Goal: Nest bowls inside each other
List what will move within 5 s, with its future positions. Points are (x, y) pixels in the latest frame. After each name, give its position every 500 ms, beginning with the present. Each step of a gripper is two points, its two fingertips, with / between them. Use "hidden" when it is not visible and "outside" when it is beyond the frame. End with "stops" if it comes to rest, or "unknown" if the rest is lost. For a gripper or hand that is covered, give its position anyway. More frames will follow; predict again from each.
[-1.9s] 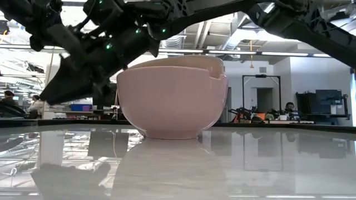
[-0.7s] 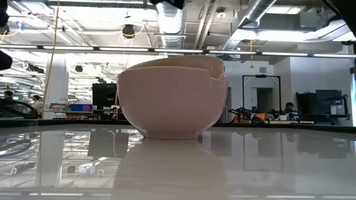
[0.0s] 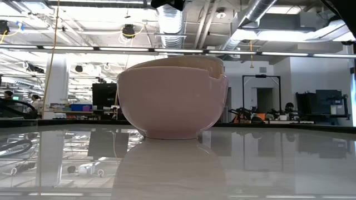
teal translucent bowl: hidden (2, 61) (88, 51) (104, 58) (110, 63) (119, 63) (129, 63) (142, 61) (154, 59) (163, 70) (164, 78)
robot's left gripper: outside outside (80, 59)/(80, 59) (96, 67)/(96, 67) (98, 69)/(98, 69) (105, 64)/(106, 64) (107, 53)/(116, 41) (94, 42)/(97, 29) (99, 53)/(102, 38) (99, 53)/(102, 39) (98, 56)/(101, 42)
robot's right gripper: outside/(153, 5) outside/(154, 6) (136, 11)/(140, 17) (122, 28)/(130, 35) (126, 54)/(139, 60) (136, 63)/(137, 63) (143, 65)/(144, 65) (170, 40)/(170, 40) (172, 50)/(173, 50) (182, 72)/(182, 72) (187, 72)/(188, 72)

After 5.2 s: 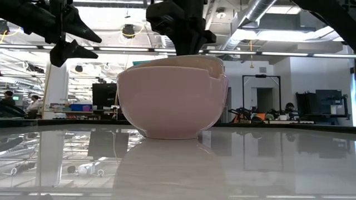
robot's left gripper: (98, 56)/(101, 42) (98, 56)/(100, 41) (98, 56)/(100, 41) (98, 56)/(100, 42) (96, 58)/(99, 44) (107, 25)/(106, 8) (94, 17)/(90, 2) (95, 40)/(90, 25) (95, 54)/(94, 40) (94, 63)/(93, 50) (94, 63)/(93, 51)
robot's right gripper: (188, 72)/(188, 72) (193, 84)/(194, 84) (190, 85)/(193, 84) (185, 63)/(194, 66) outside/(212, 3) outside (241, 8)/(240, 12) (256, 41)/(255, 42) (257, 58)/(256, 60) (260, 74)/(259, 77) (270, 100)/(269, 103)

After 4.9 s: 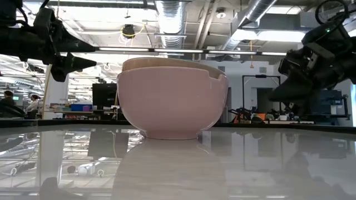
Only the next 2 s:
robot's right gripper: (267, 96)/(267, 98) (273, 106)/(273, 109) stops

